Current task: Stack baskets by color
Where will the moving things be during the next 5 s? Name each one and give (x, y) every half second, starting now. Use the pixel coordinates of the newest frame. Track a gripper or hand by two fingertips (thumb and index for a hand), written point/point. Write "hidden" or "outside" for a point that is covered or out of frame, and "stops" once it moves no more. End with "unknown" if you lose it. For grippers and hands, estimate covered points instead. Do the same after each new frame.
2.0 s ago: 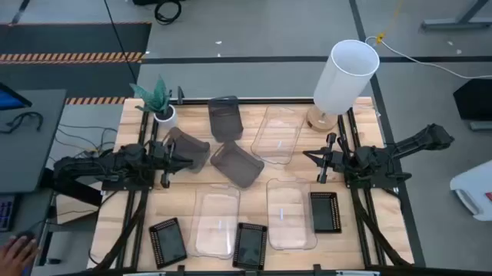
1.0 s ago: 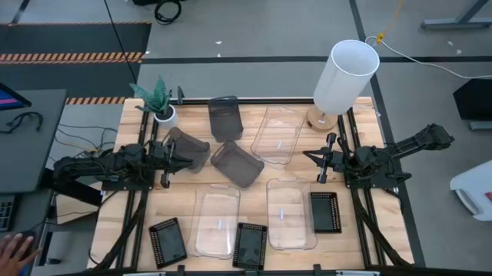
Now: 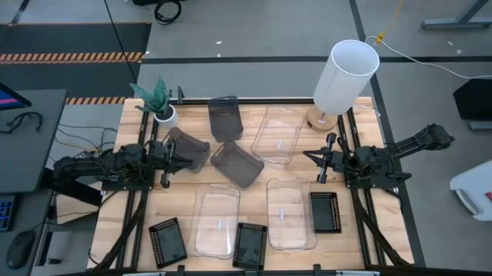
robot's right gripper: (302, 153)/(303, 152) (302, 153)/(303, 152) (302, 153)/(303, 152) (304, 150)/(304, 149) (299, 156)/(299, 155) (293, 163)/(293, 162) (293, 165)/(293, 163) (294, 153)/(294, 151) (291, 179)/(291, 177) stops

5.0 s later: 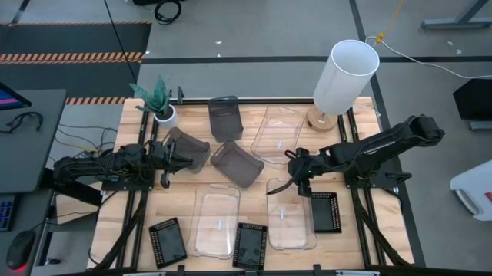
clear plastic basket: (291, 214) (291, 214) (286, 209) (289, 203) (282, 168) (279, 136) (280, 126) (280, 127) (280, 132) stops
robot's right gripper: (289, 182)/(289, 174) (289, 184)/(288, 177) (288, 180)/(288, 179) (287, 173)/(287, 173) (287, 135)/(287, 135) (295, 103)/(296, 103) (294, 96)/(294, 96) (291, 101)/(292, 101) (289, 109)/(290, 108) stops

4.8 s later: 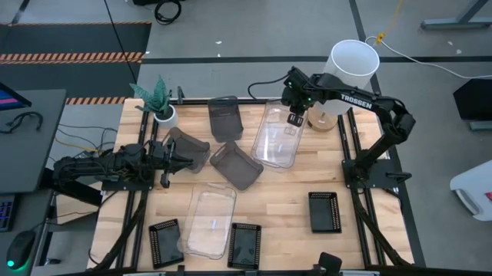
robot's left gripper: (193, 162)/(192, 163) (193, 162)/(192, 163) (193, 162)/(192, 163) (193, 162)/(192, 164) (193, 162)/(192, 164) (193, 162)/(192, 164) (193, 162)/(192, 163) (193, 162)/(193, 164) (193, 162)/(193, 163) (192, 153)/(192, 154) (199, 151)/(199, 151)
robot's right gripper: (291, 112)/(292, 109) (294, 111)/(294, 111) (295, 118)/(295, 116) (289, 114)/(292, 108) (266, 134)/(267, 127) (250, 161)/(250, 153) (252, 185)/(252, 177) (249, 192)/(248, 183) (265, 181)/(264, 173) (288, 165)/(288, 158) (300, 159)/(300, 153)

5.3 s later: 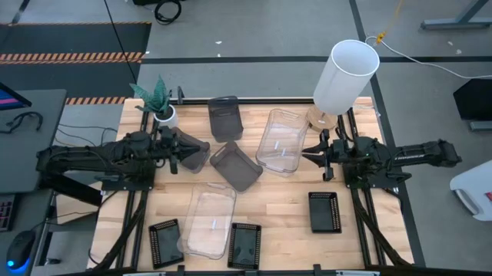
gray translucent basket: (186, 150) (186, 150) (186, 150) (186, 150) (186, 150) (187, 146) (196, 132) (204, 118) (213, 105) (220, 108) (221, 117)
robot's left gripper: (200, 148)/(200, 149) (204, 153)/(204, 154) (206, 161)/(207, 163) (205, 157)/(209, 162) (200, 157)/(205, 162) (200, 160)/(204, 163) (198, 163)/(198, 163) (204, 145)/(204, 145) (220, 131)/(220, 131) (222, 133)/(222, 133) (220, 135)/(220, 137)

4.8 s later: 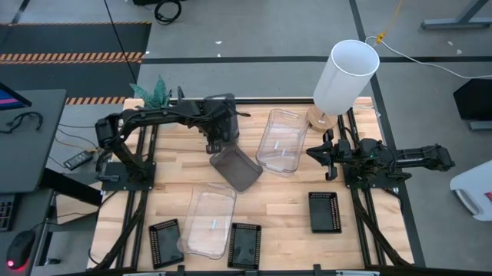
gray translucent basket: (236, 166) (236, 166) (236, 166) (236, 166) (236, 166) (234, 164) (233, 162) (230, 148) (222, 110) (219, 113) (217, 116)
robot's left gripper: (220, 137)/(220, 138) (218, 130)/(219, 137) (218, 146)/(221, 153) (216, 149)/(220, 155) (217, 153)/(220, 158) (218, 154)/(218, 154) (220, 149)/(220, 149) (221, 128)/(221, 129) (211, 91)/(211, 91) (209, 85)/(209, 86) (214, 97)/(214, 97)

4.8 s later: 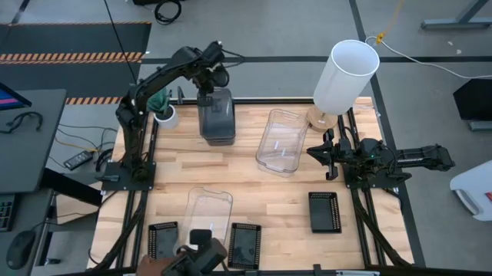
human hand: (175, 273)/(183, 251) (183, 273)/(188, 250) (190, 272)/(193, 249) outside outside outside outside outside outside outside outside
robot's left gripper: (211, 92)/(211, 93) (215, 102)/(215, 102) (214, 98)/(214, 105) (232, 112)/(231, 121) (240, 156)/(238, 162) (224, 189)/(223, 193) (179, 210)/(179, 213) (161, 212)/(163, 222) (163, 217)/(165, 230) (164, 219)/(165, 229) (162, 224)/(162, 225)

